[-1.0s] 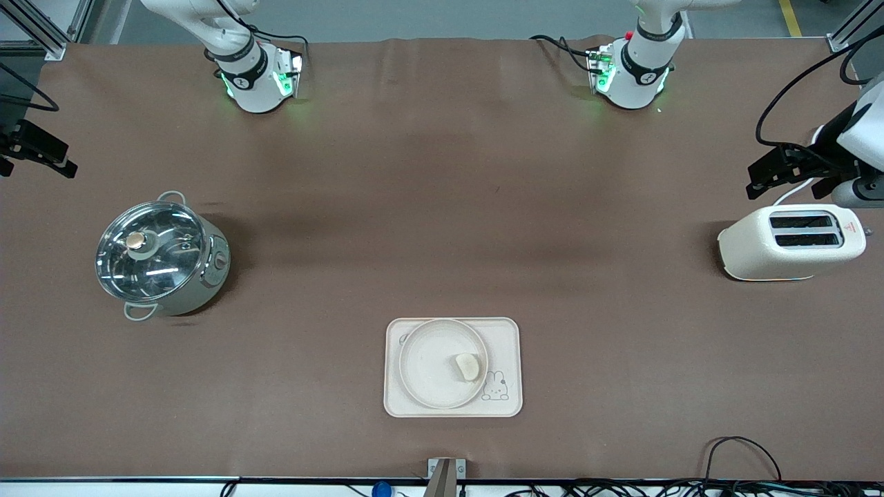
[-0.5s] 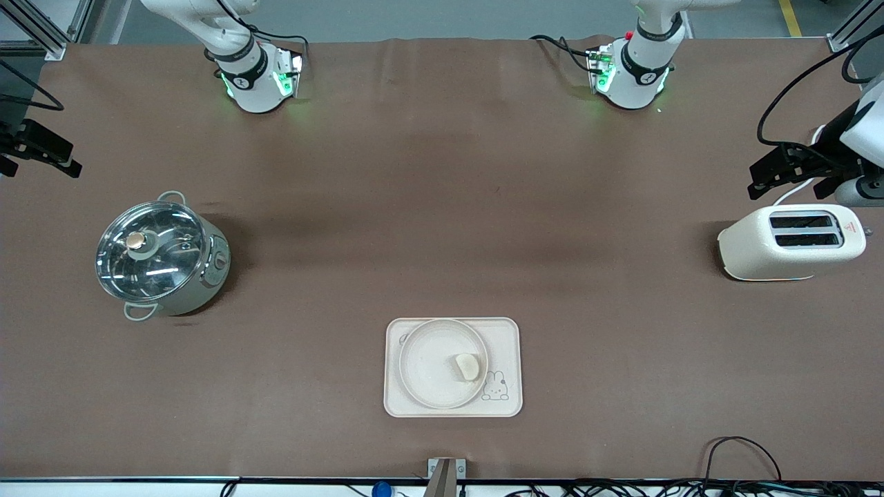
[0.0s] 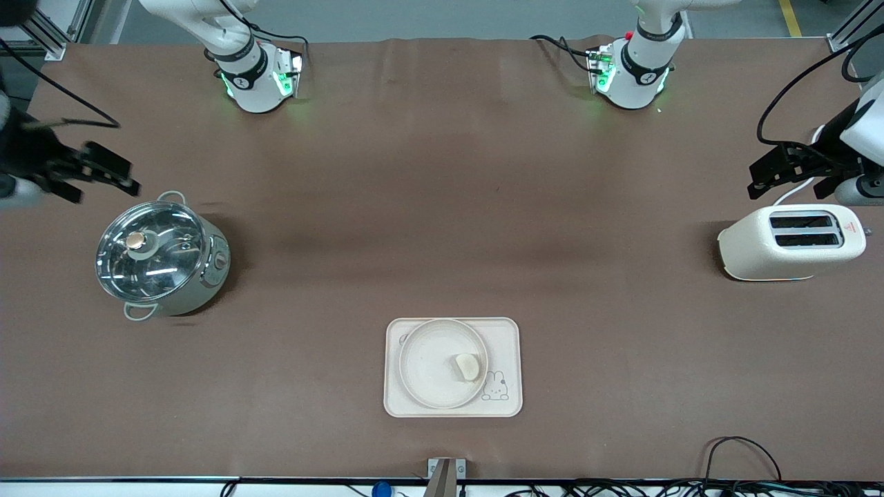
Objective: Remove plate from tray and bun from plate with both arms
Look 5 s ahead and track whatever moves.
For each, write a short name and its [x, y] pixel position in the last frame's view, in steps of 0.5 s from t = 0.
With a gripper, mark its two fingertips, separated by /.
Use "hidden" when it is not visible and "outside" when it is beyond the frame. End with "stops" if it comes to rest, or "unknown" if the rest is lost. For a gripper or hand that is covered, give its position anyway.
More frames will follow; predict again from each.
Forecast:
round white plate: [443, 363] [443, 363] [443, 363] [443, 363] [443, 363] [445, 363] [445, 345] [438, 296] [441, 268] [442, 272] [443, 276]
small white bun: [467, 366] [467, 366] [467, 366] [467, 366] [467, 366] [469, 363] [470, 346] [461, 297] [463, 264] [461, 259] [459, 255]
robot's left gripper: [753, 194]/[814, 193] [753, 194]/[815, 193] [753, 194]/[814, 194] [753, 194]/[814, 194] [753, 194]/[814, 194] [753, 194]/[814, 194] [753, 194]/[814, 194] [749, 192]/[810, 192] [723, 186]/[781, 184] [596, 192]/[646, 186] [498, 249]/[541, 239]
robot's right gripper: [80, 197]/[134, 190] [218, 292]/[258, 291] [326, 334]/[361, 343] [384, 341]/[416, 349] [395, 346]/[411, 350] [404, 352]/[406, 352] [405, 342]/[406, 343] [398, 277]/[399, 277] [402, 262]/[404, 262] [391, 263]/[415, 265] [311, 281]/[346, 284]

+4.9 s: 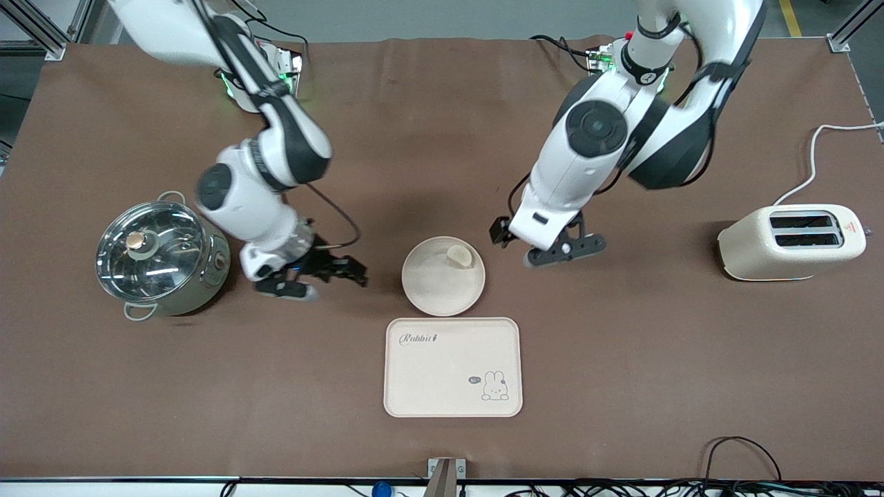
small white bun: [459, 255] hidden hidden hidden hidden hidden hidden [603, 302] [597, 302] [591, 301] [588, 301]
robot's left gripper: [505, 241]/[549, 231] [456, 257]/[495, 252] [437, 256]/[474, 253] [433, 256]/[468, 254] [437, 257]/[461, 257] [462, 270]/[467, 270] [576, 285]/[582, 286] [599, 300]/[603, 301] [610, 306]/[641, 310] [678, 277]/[730, 280] [713, 205]/[778, 204]
robot's right gripper: [331, 279]/[365, 283] [189, 275]/[234, 275] [57, 217]/[116, 220] outside/[41, 183] outside/[54, 184] outside/[59, 182] stops

